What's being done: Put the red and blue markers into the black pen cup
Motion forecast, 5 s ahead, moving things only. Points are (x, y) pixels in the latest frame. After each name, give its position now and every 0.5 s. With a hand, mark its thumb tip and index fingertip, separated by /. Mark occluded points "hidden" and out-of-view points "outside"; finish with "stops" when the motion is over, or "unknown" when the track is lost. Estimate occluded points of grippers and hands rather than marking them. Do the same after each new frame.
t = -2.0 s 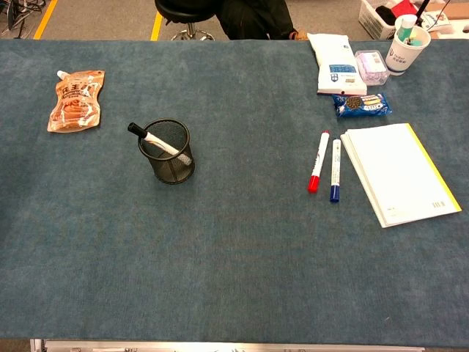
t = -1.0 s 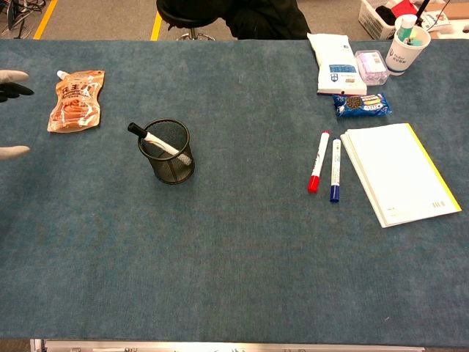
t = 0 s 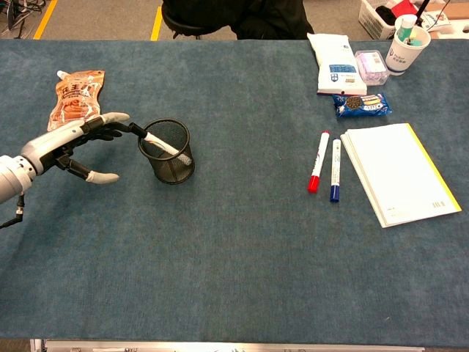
black mesh pen cup: (167, 151) (167, 151) (167, 151) (170, 151) (170, 146) (162, 135) (151, 129) (144, 128) (141, 128) (138, 125) (137, 124)
black-capped marker: (160, 144) (160, 144) (160, 144) (163, 144) (163, 139) (155, 128) (143, 127) (137, 130) (133, 128) (130, 126) (129, 125)
left robot hand: (118, 177)/(129, 117) (141, 174)/(153, 116) (158, 172)/(170, 118) (171, 171)/(182, 120) (174, 165)/(173, 114) (167, 155)/(163, 100) (156, 152)/(154, 93) (149, 152)/(147, 92) (147, 151)/(142, 91) (144, 147)/(138, 87) (142, 147)/(136, 87)
right robot hand: outside outside outside outside outside (407, 151)/(386, 119) (373, 169)/(351, 141) (336, 183)/(316, 165) (325, 186)/(310, 174) (321, 183)/(308, 172) (319, 180)/(309, 173)

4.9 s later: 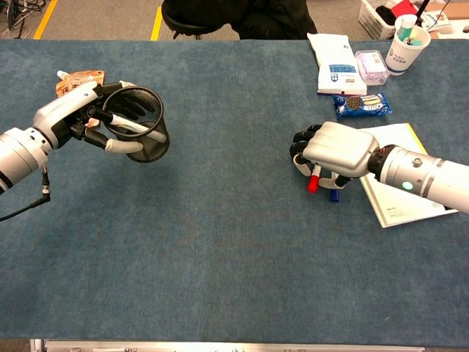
black mesh pen cup: (137, 124) (138, 124) (153, 127) (180, 132) (190, 130) (173, 125) (158, 128) (153, 133) (152, 135) stops
red-capped marker: (319, 162) (321, 156) (273, 100) (209, 79) (186, 102) (178, 124) (165, 128) (160, 134) stops
black-capped marker: (129, 125) (130, 125) (144, 127) (172, 131) (180, 128) (163, 125) (148, 129) (144, 135) (142, 136) stops
left robot hand: (142, 147)/(136, 87) (143, 147)/(137, 87) (158, 148)/(153, 91) (184, 153)/(181, 95) (193, 150)/(190, 93) (177, 146)/(174, 89) (162, 151)/(162, 92) (157, 156)/(158, 99) (156, 158)/(157, 100) stops
right robot hand: (320, 182)/(309, 175) (315, 173)/(309, 166) (270, 108)/(263, 93) (204, 81)/(200, 59) (183, 90)/(167, 55) (218, 95)/(195, 53) (304, 133)/(284, 108) (358, 176)/(340, 163) (353, 191)/(337, 180) (344, 188)/(331, 180) (341, 187)/(331, 180)

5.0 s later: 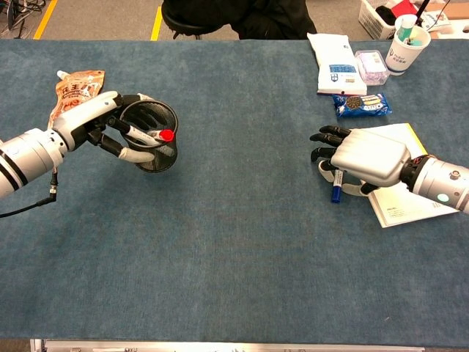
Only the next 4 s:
black mesh pen cup: (149, 135) (147, 132) (160, 132) (170, 132) (172, 133) (173, 136) (177, 142) (170, 147) (166, 148)
red-capped marker: (156, 135) (154, 132) (167, 132) (177, 132) (178, 133) (177, 138) (180, 145) (172, 151) (167, 153)
blue-capped marker: (339, 171) (328, 144) (253, 106) (195, 83) (177, 96) (181, 130) (185, 142) (177, 148) (172, 149)
black-capped marker: (139, 135) (137, 132) (151, 132) (161, 133) (162, 134) (163, 139) (168, 145) (161, 151) (156, 149)
left robot hand: (153, 157)/(154, 100) (151, 154)/(150, 97) (163, 153)/(163, 96) (173, 154)/(173, 97) (175, 155)/(175, 97) (176, 158)/(176, 101) (179, 163)/(180, 109) (168, 162)/(179, 102) (115, 140)/(124, 70)
right robot hand: (341, 187)/(331, 180) (324, 161)/(316, 152) (250, 112)/(244, 99) (192, 83)/(187, 66) (182, 83)/(179, 59) (223, 60)/(222, 13) (284, 40)/(289, 1) (318, 27)/(329, 0) (380, 47)/(376, 0)

